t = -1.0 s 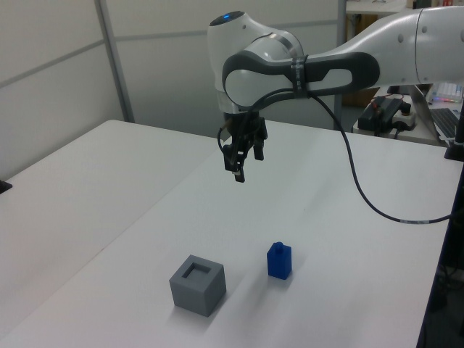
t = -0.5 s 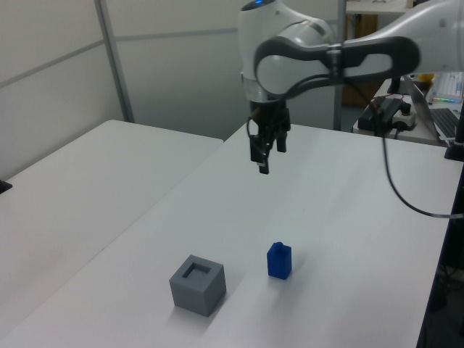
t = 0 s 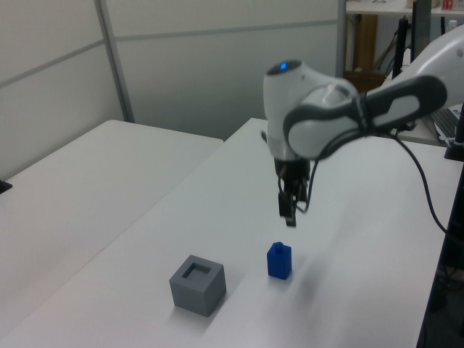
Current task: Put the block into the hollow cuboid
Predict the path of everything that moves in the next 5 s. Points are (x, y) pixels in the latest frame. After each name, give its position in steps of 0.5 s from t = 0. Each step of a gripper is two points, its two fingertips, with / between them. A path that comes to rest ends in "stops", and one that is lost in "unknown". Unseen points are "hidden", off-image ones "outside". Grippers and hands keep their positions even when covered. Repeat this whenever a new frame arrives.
blue block with knob: (279, 261) (279, 261) (277, 264) (249, 234) (215, 233) (192, 261) (191, 265) (194, 263) (197, 258) (202, 251) (202, 251)
gripper: (302, 200)/(291, 222) (291, 233)/(283, 258) (284, 251)/(280, 270) (260, 223)/(254, 235) (220, 219)/(213, 230) (199, 246)/(192, 257) (200, 253)/(193, 265) (202, 250)/(195, 262) (207, 242)/(196, 259) (210, 222)/(193, 242) (245, 180)/(227, 196)

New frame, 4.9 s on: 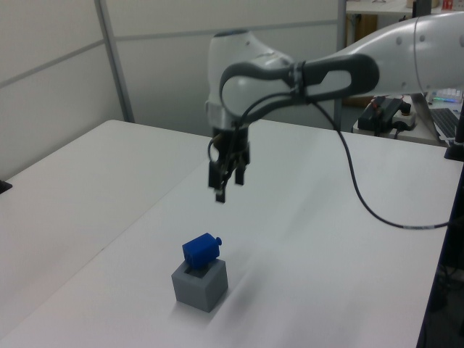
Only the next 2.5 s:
gripper: (237, 187)/(220, 204) (272, 147)/(255, 166) (290, 137)/(272, 156) (295, 137)/(276, 155) (292, 140)/(274, 158) (274, 159)/(258, 180)

